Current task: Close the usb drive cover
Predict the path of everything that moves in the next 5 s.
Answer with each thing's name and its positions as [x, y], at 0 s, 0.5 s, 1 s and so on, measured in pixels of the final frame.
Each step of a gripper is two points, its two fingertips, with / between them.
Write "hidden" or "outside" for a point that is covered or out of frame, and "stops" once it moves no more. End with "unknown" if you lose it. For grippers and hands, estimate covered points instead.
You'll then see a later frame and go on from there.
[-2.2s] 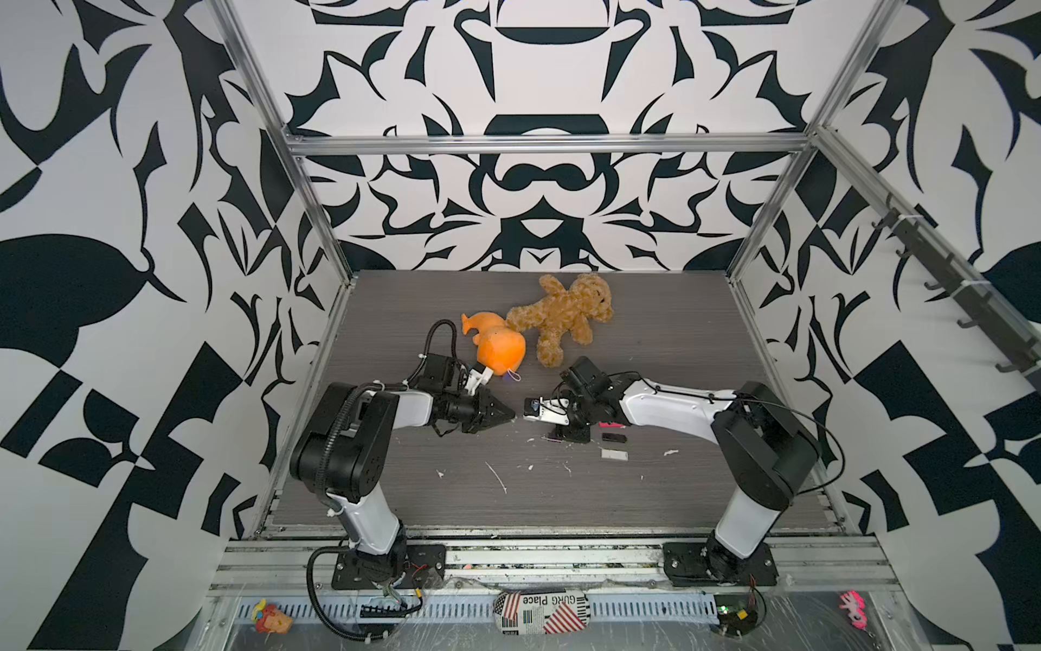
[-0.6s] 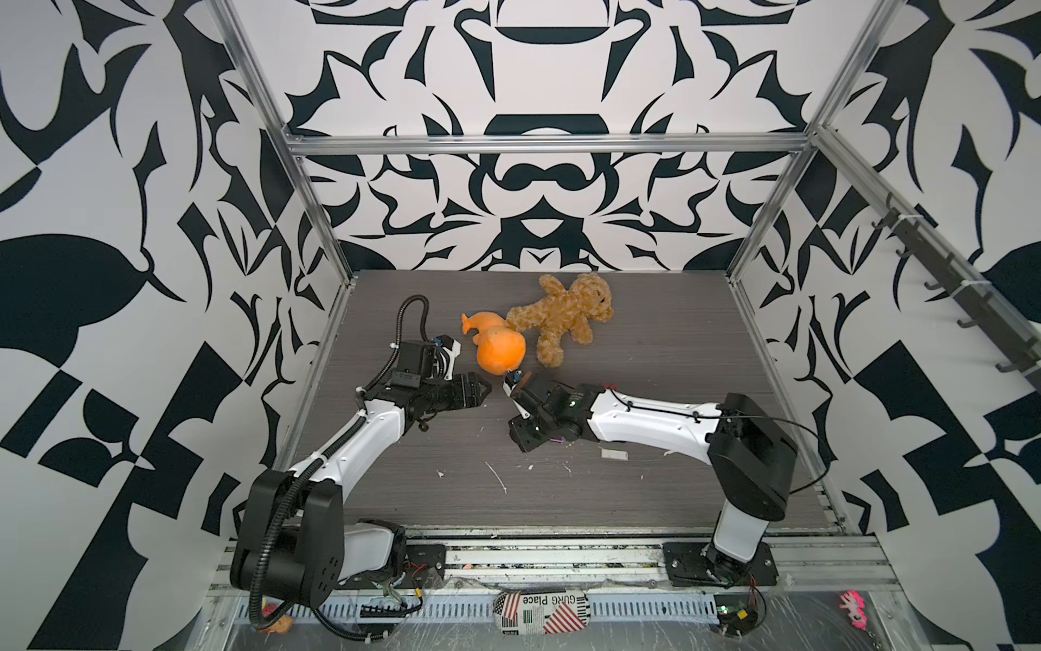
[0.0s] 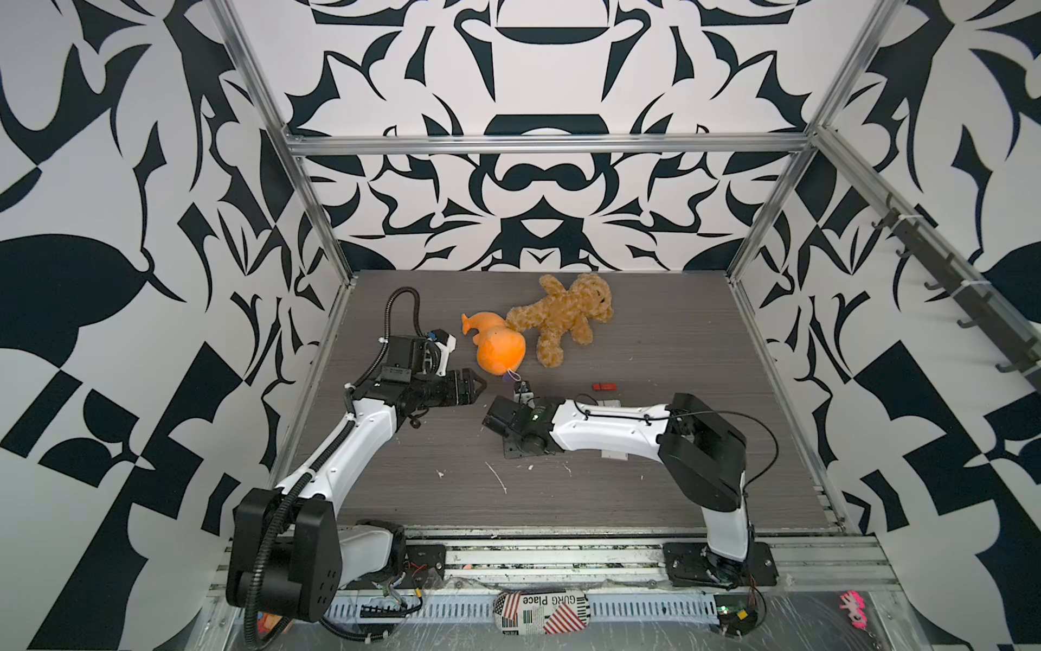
robot's left gripper: [461, 389]/[487, 387] [464, 392]/[489, 389] [468, 394]/[492, 392] [471, 396]/[495, 393] [465, 405]/[482, 396] [479, 418]/[488, 408] [499, 416]/[505, 410] [502, 423]/[507, 417] [506, 426]/[512, 421] [512, 425]/[516, 421] [513, 420]/[515, 418]
robot's right gripper: [516, 440]/[534, 439] [516, 440]/[531, 440] [520, 438]/[528, 438] [520, 440]/[526, 438] [515, 440]/[519, 436] [511, 408]/[514, 403] [505, 419]/[506, 414] stops

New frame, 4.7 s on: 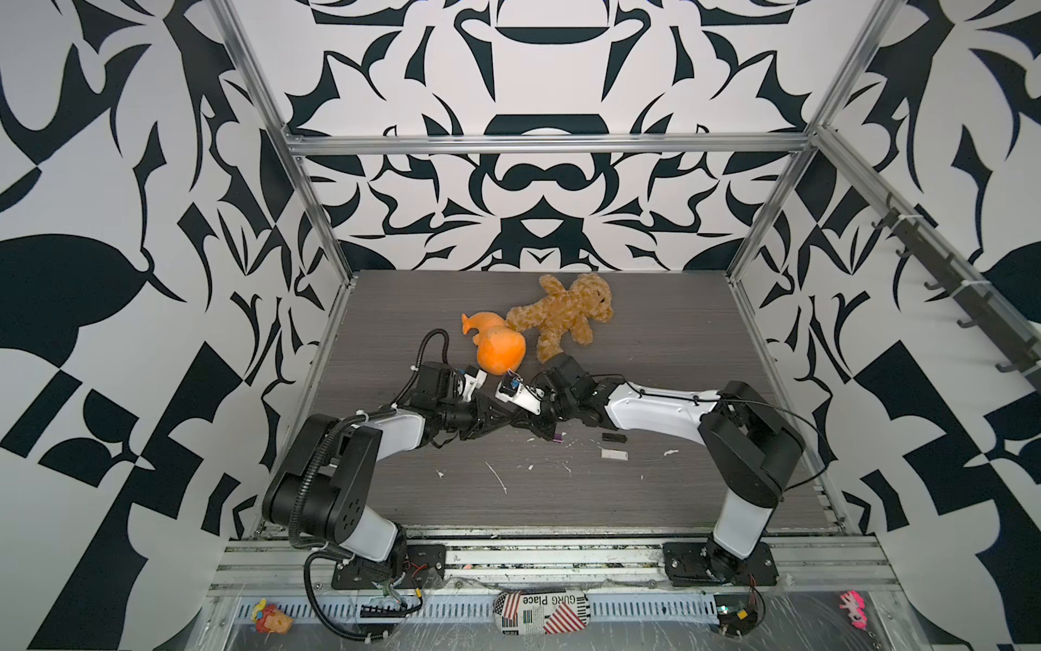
purple usb drive: [553, 436] [553, 436] [553, 436] hidden hidden hidden [553, 435] [550, 431] [541, 422] [530, 413] [524, 410]
robot's right gripper: [512, 422]/[513, 416] [512, 420]/[514, 415] [511, 421]/[515, 403] [545, 422]/[548, 402] [551, 440]/[553, 423] [550, 438]/[551, 424] [552, 439]/[553, 424] [554, 434]/[554, 428] [536, 419]/[537, 413] [528, 414]/[530, 409] [526, 414]/[528, 409]

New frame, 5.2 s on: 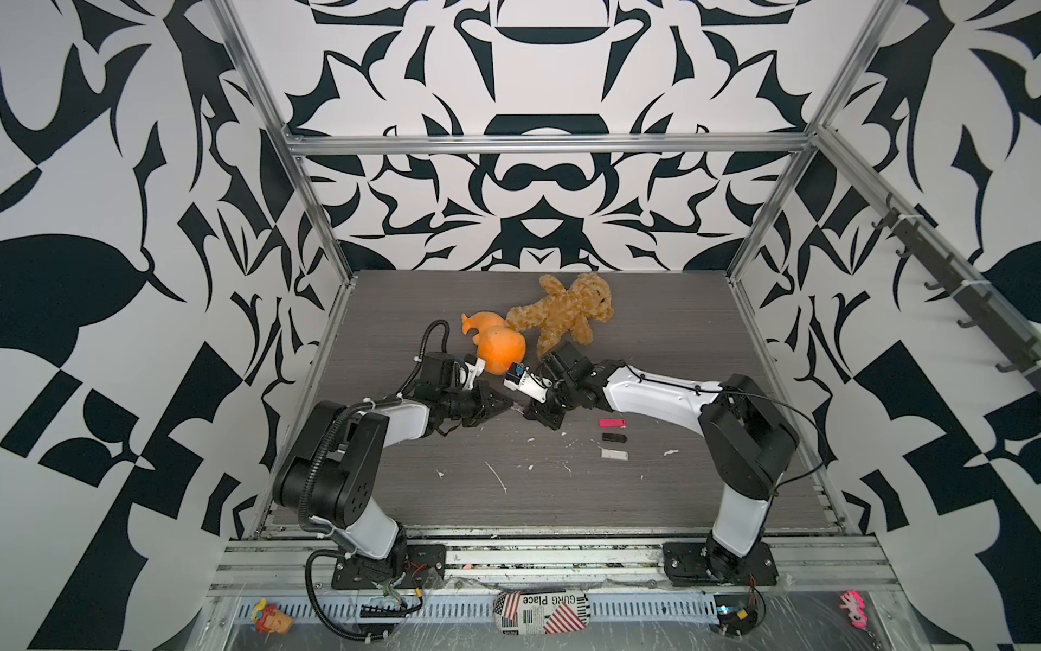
purple usb drive: [524, 410] [525, 412] [529, 413] [529, 413] [529, 413] [538, 418] [553, 425] [568, 433] hidden hidden hidden
robot's left gripper: [513, 406]/[515, 405] [515, 409]/[516, 408] [518, 409]/[518, 408] [518, 410]/[519, 409] [521, 410]/[521, 409] [521, 411]/[522, 410] [527, 411]/[527, 411] [531, 412]/[536, 408] [495, 386]/[506, 381] [492, 389]/[503, 383] [482, 384]/[498, 377]
robot's right gripper: [526, 414]/[528, 410] [526, 415]/[528, 410] [528, 415]/[530, 410] [529, 416]/[529, 410] [527, 414]/[529, 409] [527, 415]/[529, 409] [531, 414]/[532, 409] [549, 420]/[549, 414] [596, 458]/[596, 451] [621, 480]/[620, 471] [614, 472]/[614, 447]

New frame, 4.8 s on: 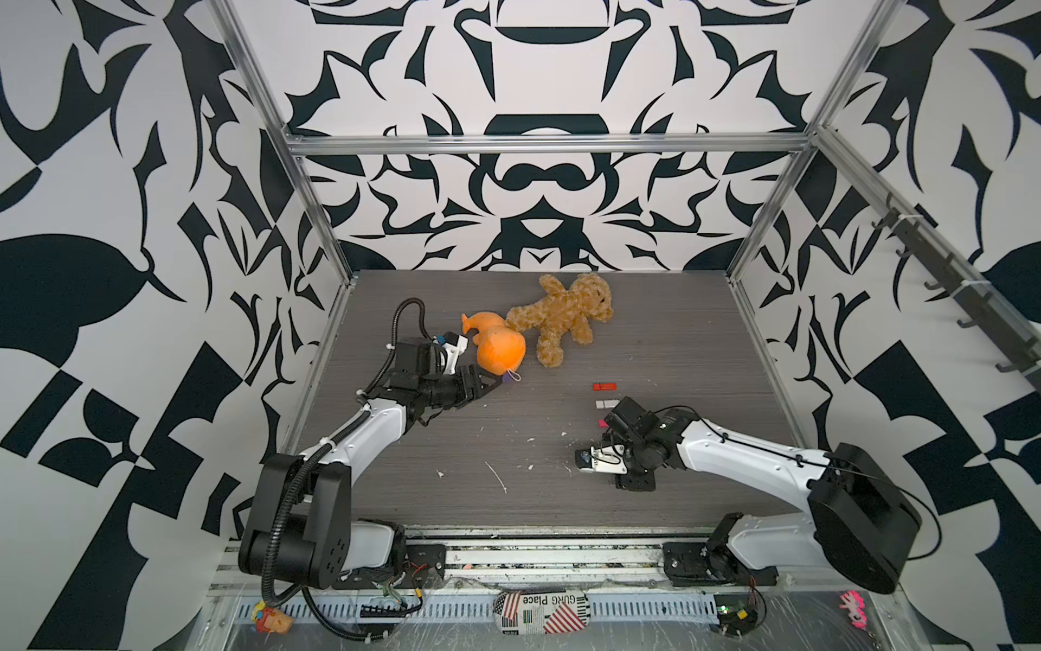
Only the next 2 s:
robot's left gripper: [491, 389]/[503, 383] [426, 363]/[461, 358] [391, 387]/[431, 383] [399, 367]/[437, 366] [400, 368]/[439, 367]
robot's right gripper: [617, 484]/[616, 462] [621, 401]/[646, 375] [657, 390]/[697, 386] [650, 373]/[689, 369] [652, 375]/[691, 372]

